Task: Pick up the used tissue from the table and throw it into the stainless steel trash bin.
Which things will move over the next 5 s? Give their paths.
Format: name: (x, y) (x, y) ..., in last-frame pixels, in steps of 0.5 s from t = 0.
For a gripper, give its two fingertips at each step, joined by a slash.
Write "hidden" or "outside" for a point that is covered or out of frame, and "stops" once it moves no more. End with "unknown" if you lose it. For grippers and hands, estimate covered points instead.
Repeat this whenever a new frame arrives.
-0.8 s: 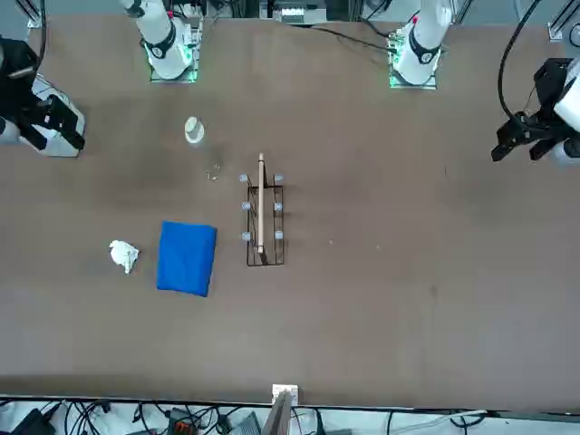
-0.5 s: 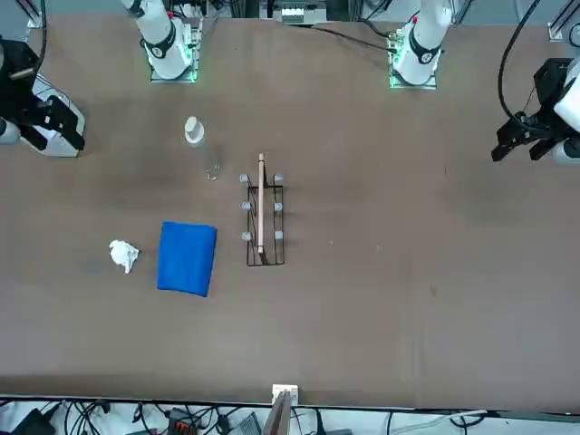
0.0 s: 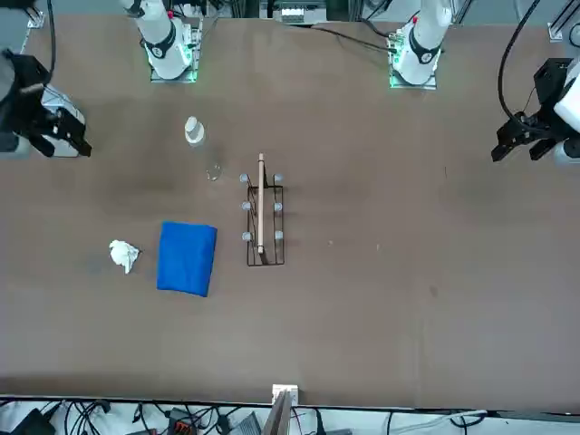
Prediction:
crumpled white tissue: (124, 256) (124, 256) (124, 256) (124, 256) (124, 256) (124, 256) (126, 256) (127, 256) (120, 250) (105, 239) (65, 198)
left gripper: (89, 154)/(50, 155) (101, 186)/(67, 185) (112, 218)/(82, 218) (125, 240)/(97, 241) (133, 247)/(107, 249) (135, 249)/(111, 251) (135, 251)/(115, 252) (136, 252)/(120, 253) (127, 248)/(114, 249) (111, 238)/(97, 239) (71, 196)/(57, 197)

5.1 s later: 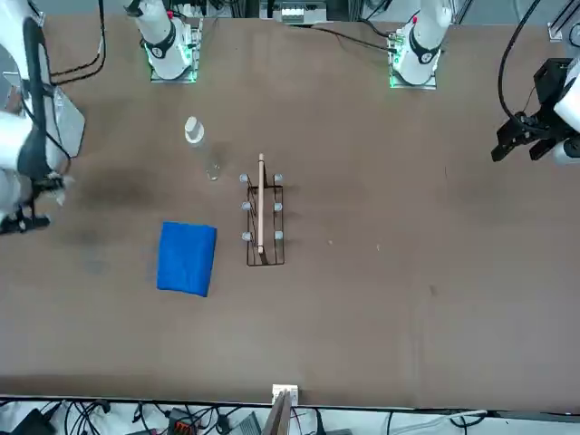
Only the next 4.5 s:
crumpled white tissue: (56, 188) (44, 148) (42, 127) hidden hidden hidden hidden hidden hidden hidden
left gripper: (62, 185)/(48, 186) (52, 143)/(38, 145) (48, 121)/(34, 123) (49, 121)/(25, 124) (39, 128)/(9, 131) (25, 153)/(0, 155) (34, 181)/(0, 190) (57, 188)/(21, 192) (70, 168)/(34, 171) (77, 158)/(40, 160)

